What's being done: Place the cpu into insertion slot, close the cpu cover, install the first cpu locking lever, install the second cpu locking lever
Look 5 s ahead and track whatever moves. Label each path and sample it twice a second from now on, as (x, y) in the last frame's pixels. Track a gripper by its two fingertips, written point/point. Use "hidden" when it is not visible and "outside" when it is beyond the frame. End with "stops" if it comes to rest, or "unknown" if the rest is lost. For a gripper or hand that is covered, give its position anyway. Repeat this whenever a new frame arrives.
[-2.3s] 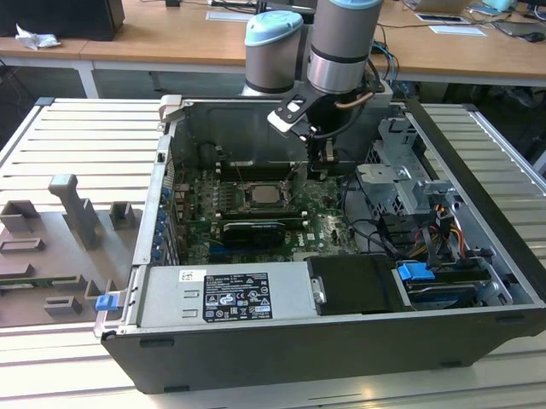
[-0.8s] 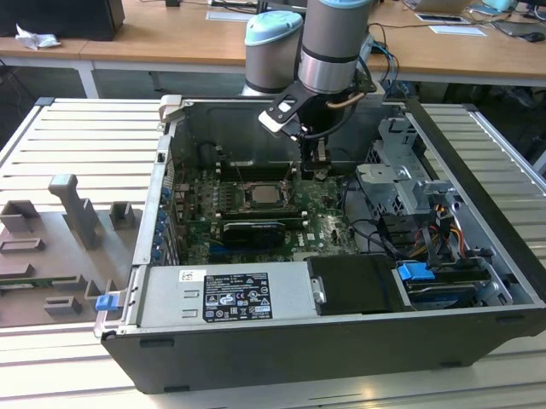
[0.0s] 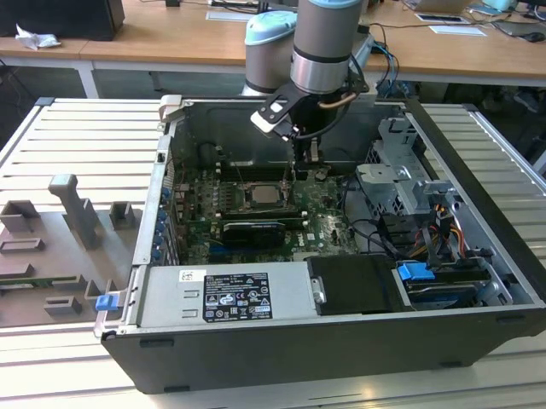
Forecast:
metal cpu cover: (286, 181) (277, 187) (268, 194) stops
gripper: (299, 182)/(299, 181) (291, 183)/(291, 183) (284, 186)/(284, 186) (278, 187)/(278, 187) (275, 187)/(275, 187) (272, 187)/(272, 187) (269, 187)/(269, 187) (267, 186)/(267, 186) (268, 180)/(268, 179) (268, 174)/(268, 174) (268, 174)/(268, 174)

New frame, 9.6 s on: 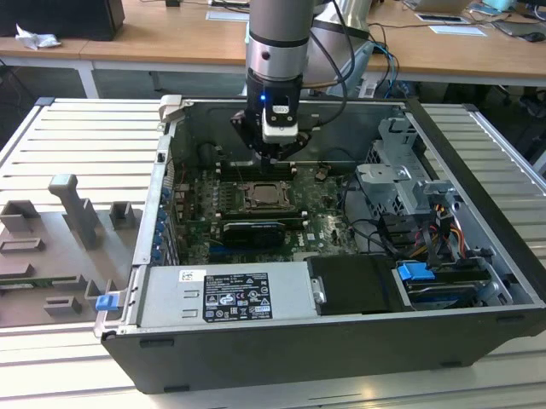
gripper: (267, 175)/(267, 175) (267, 175)/(267, 175) (267, 175)/(267, 175) (267, 175)/(267, 175) (267, 175)/(267, 175) (266, 175)/(265, 175) (266, 175)/(265, 175) (266, 173)/(265, 173) (261, 173)/(261, 173) (253, 173)/(253, 173) (249, 173)/(249, 173)

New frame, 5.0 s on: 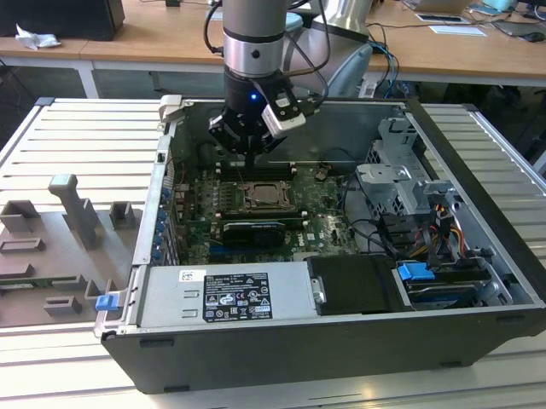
cpu locking lever: (240, 174) (240, 174) (240, 174) (240, 174) (240, 174) (240, 174) (241, 174) (242, 173) (244, 173) (246, 172) (251, 173)
gripper: (249, 173)/(249, 173) (246, 174)/(245, 174) (234, 174)/(234, 174) (229, 174)/(229, 174) (227, 172)/(226, 172) (226, 168)/(226, 168) (228, 167)/(228, 167) (234, 167)/(234, 167) (239, 168)/(239, 168) (243, 168)/(243, 168) (249, 169)/(249, 169)

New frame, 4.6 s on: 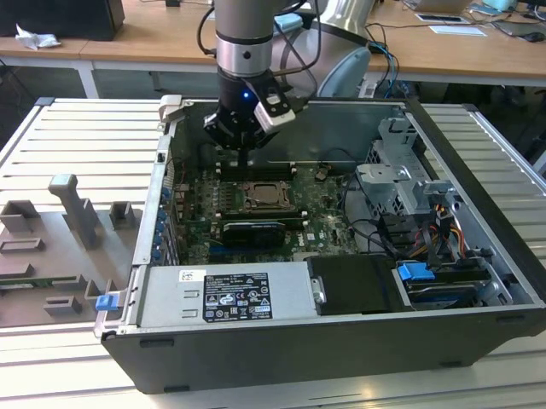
cpu locking lever: (247, 172) (253, 173) (259, 174) (261, 175) stops
gripper: (244, 169)/(243, 169) (250, 168)/(250, 168) (251, 165)/(250, 165) (255, 168)/(254, 168) (257, 170)/(257, 170) (259, 172)/(259, 172) (262, 173)/(261, 173) (263, 174)/(263, 174) (264, 175)/(264, 175) (265, 176)/(265, 176) (269, 176)/(269, 176)

